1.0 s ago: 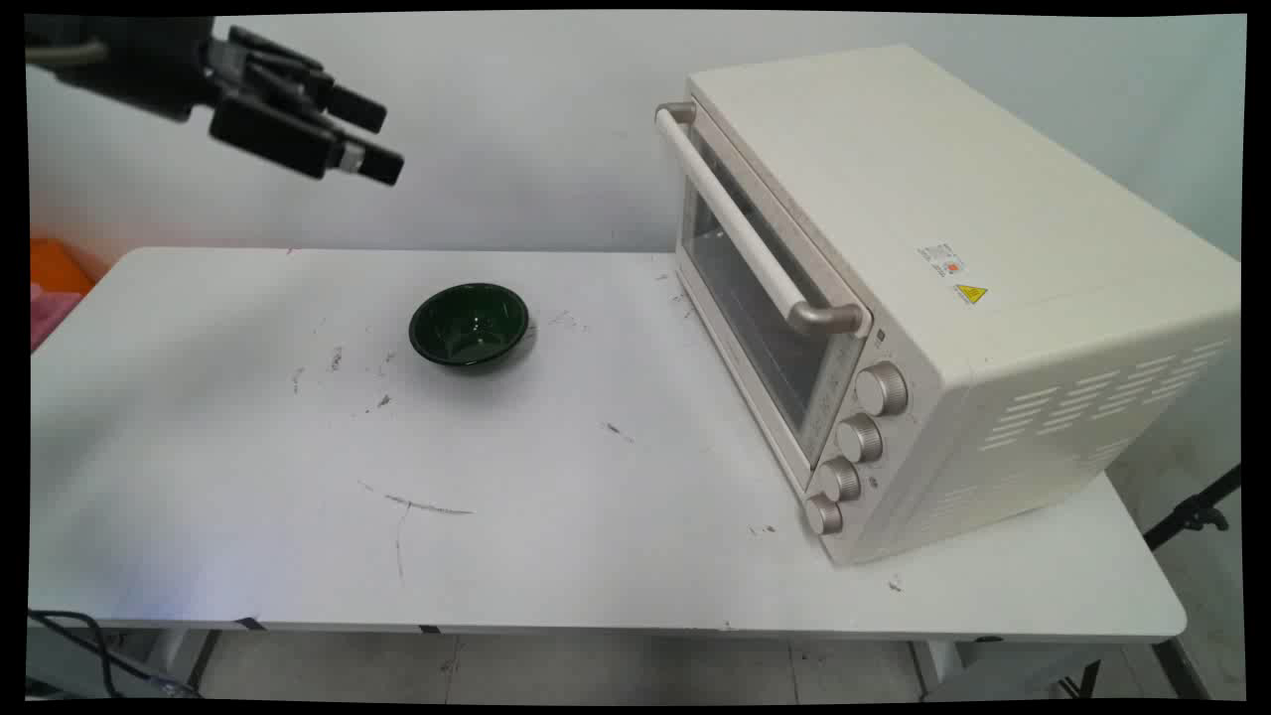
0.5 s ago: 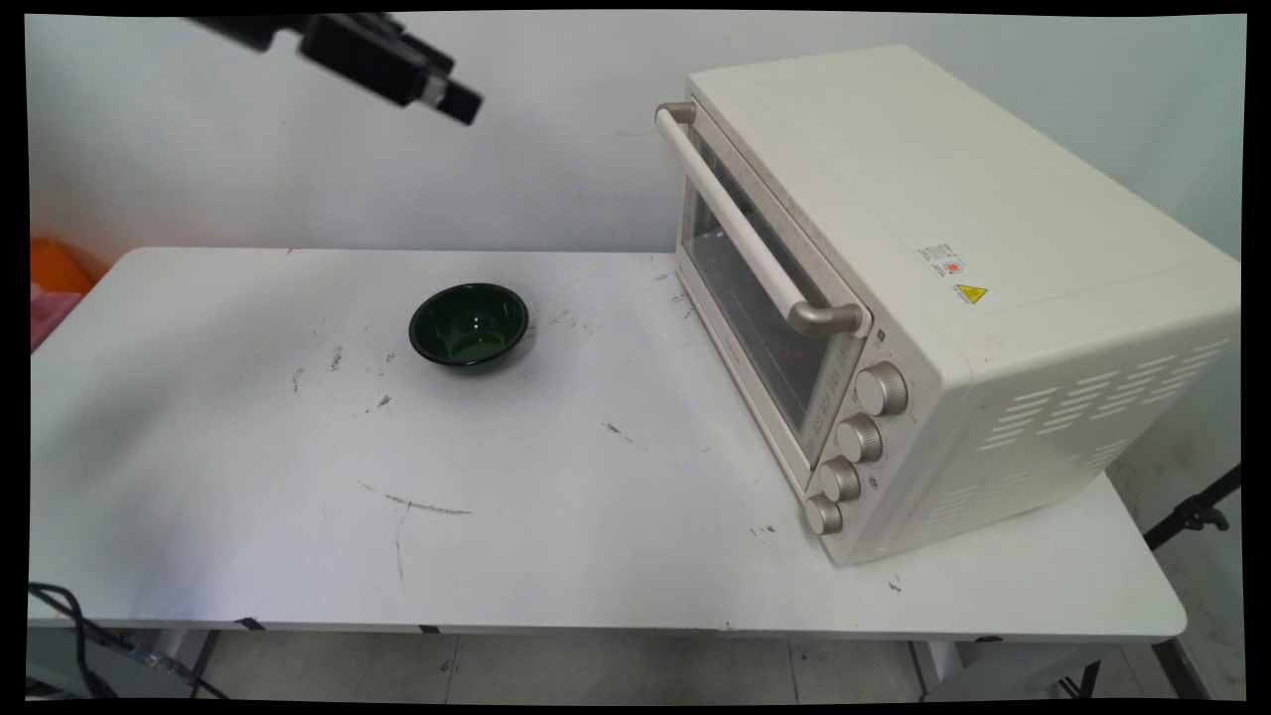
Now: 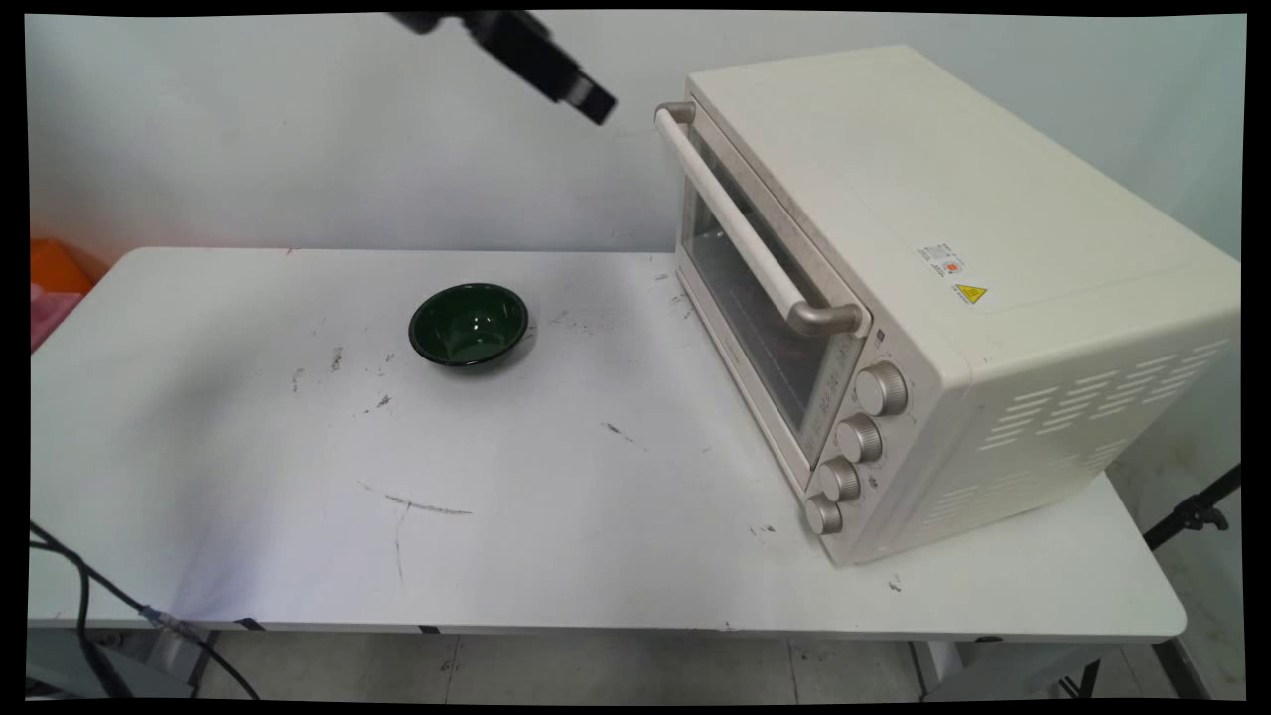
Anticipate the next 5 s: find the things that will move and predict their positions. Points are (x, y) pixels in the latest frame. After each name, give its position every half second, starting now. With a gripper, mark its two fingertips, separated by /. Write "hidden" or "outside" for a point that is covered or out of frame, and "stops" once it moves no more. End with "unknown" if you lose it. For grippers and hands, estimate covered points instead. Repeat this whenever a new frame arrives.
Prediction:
glass oven door with handle: (755, 284) (755, 284) (755, 284) (755, 284) (755, 284) (754, 285) (749, 287) (741, 291) (731, 297) (717, 304) (697, 314)
black robot gripper: (604, 115)/(604, 103) (651, 135)/(648, 123) (697, 155)/(693, 143) (737, 175)/(731, 163) (750, 195)/(742, 183) (750, 213)/(743, 201) (741, 230)/(735, 218) (726, 244)/(720, 232) (704, 254)/(698, 242) (682, 268)/(676, 256) (657, 298)/(649, 284)

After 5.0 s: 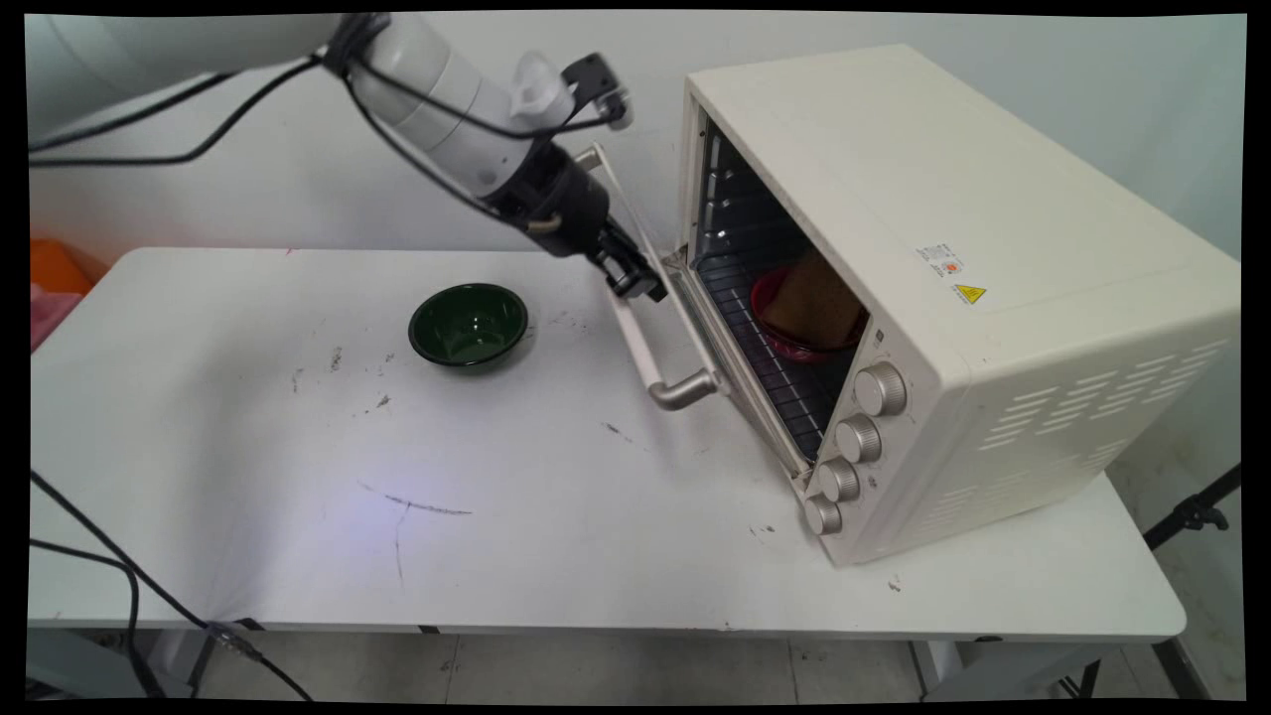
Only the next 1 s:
glass oven door with handle: (697, 314) (676, 326) (657, 338)
black robot gripper: (657, 298)/(649, 284) (628, 323)/(622, 307) (604, 344)/(598, 328)

